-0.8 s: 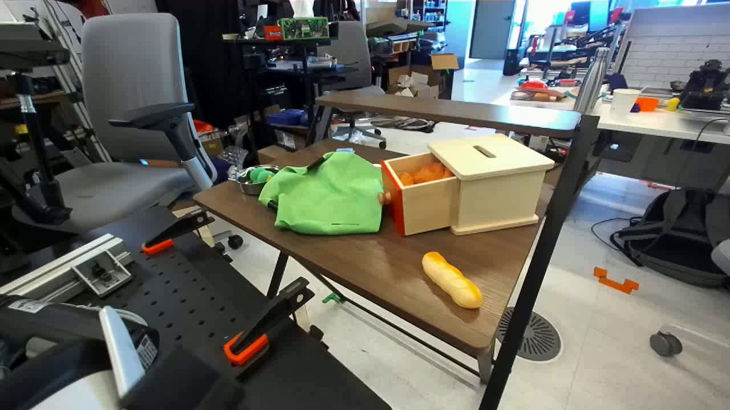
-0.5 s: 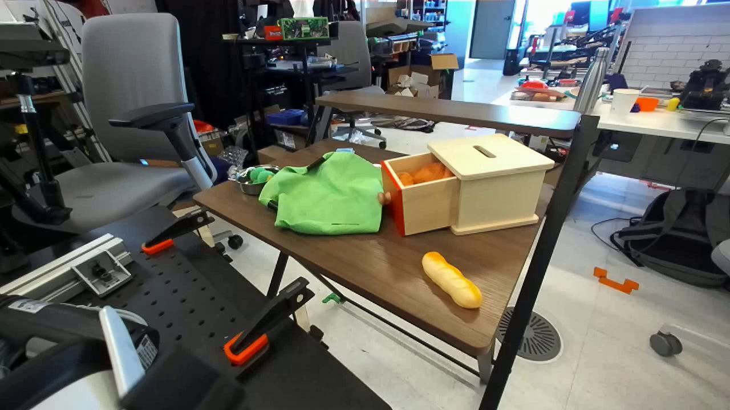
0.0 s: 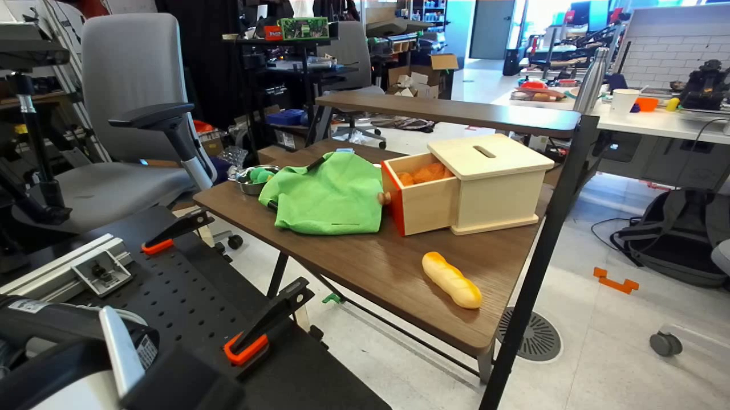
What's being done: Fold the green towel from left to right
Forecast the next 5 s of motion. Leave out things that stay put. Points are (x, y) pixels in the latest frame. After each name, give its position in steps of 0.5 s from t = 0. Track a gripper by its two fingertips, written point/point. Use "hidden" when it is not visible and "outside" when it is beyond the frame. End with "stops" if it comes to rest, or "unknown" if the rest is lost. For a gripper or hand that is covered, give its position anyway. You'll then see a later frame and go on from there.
gripper: outside outside (284, 34)/(249, 43) (310, 78)/(279, 77) (317, 122)/(292, 118) (319, 142)/(297, 136) (323, 152)/(302, 146) (321, 165)/(302, 159) (319, 168)/(311, 166) (319, 157)/(318, 156) (313, 140)/(312, 140)

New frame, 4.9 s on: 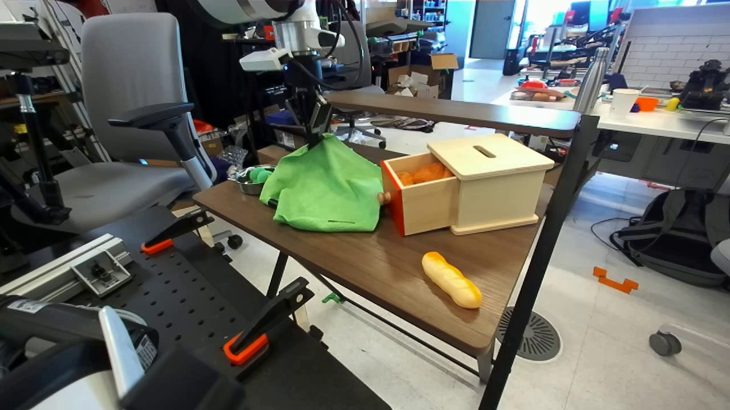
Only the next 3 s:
green towel: (325, 188) (328, 188) (331, 188) (328, 199) (330, 203) stops
gripper: (315, 144)/(315, 143) (314, 130)/(313, 130) (339, 139)/(338, 139) (345, 178)/(344, 178) (347, 206)/(346, 206) (352, 217)/(346, 214) (361, 193)/(341, 186)

